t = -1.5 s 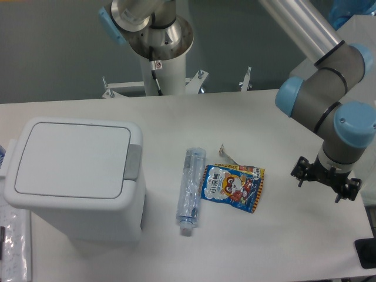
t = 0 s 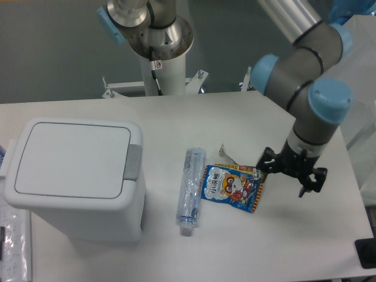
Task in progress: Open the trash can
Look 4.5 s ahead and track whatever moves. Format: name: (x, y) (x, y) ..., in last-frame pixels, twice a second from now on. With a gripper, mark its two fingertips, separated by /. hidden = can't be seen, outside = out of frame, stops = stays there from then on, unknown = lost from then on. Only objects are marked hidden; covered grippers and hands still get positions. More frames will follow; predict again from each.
white trash can lid: (73, 160) (73, 160) (73, 160) (73, 160) (73, 160) (73, 160) (34, 137) (19, 135) stops
gripper: (300, 194)/(265, 180) (259, 197)/(221, 183) (217, 184)/(172, 173) (177, 176)/(133, 162) (176, 179)/(134, 166) (177, 180)/(135, 167) (178, 181)/(136, 169) (188, 176)/(144, 165) (267, 189)/(225, 183) (298, 191)/(260, 181)

